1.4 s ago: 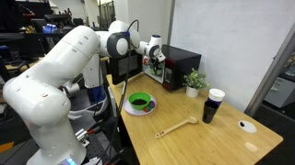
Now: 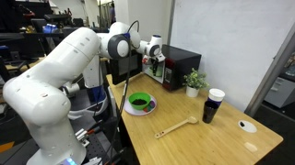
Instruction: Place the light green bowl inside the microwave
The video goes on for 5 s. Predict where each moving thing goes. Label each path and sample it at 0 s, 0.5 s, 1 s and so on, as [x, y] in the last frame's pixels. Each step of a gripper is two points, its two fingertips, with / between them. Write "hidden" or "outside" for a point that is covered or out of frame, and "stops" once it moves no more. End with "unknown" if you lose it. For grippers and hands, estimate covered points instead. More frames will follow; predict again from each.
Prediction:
gripper: [155, 76]/[156, 73] [155, 76]/[155, 72] [154, 75]/[154, 71] [154, 74]/[154, 71] [153, 74]/[153, 71] [154, 72]/[153, 69] [154, 71]/[154, 68] [152, 72]/[151, 69] [151, 71]/[151, 68] [150, 70]/[150, 67] [148, 70]/[148, 67]

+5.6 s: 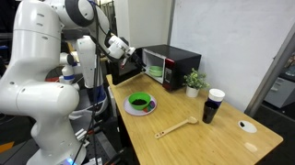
gripper: [145, 70]/[145, 66] [144, 69]/[144, 63] [145, 71]/[147, 65] [144, 75]/[146, 69] [145, 77]/[147, 72] [145, 78]/[147, 74] [147, 79]/[149, 74] [149, 80]/[150, 75] [150, 79]/[151, 75] [152, 78]/[153, 73] [154, 77]/[155, 72]

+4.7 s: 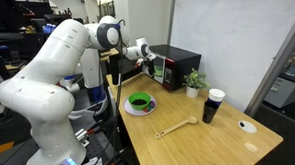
gripper: [154, 77]/[154, 73] [155, 77]/[155, 73] [156, 78]/[156, 73] [156, 78]/[156, 73] [154, 79]/[154, 75] [152, 80]/[151, 75] [147, 80]/[147, 76] [138, 82]/[139, 78] [137, 81]/[137, 78] [132, 79]/[132, 78] [132, 78]/[128, 79]

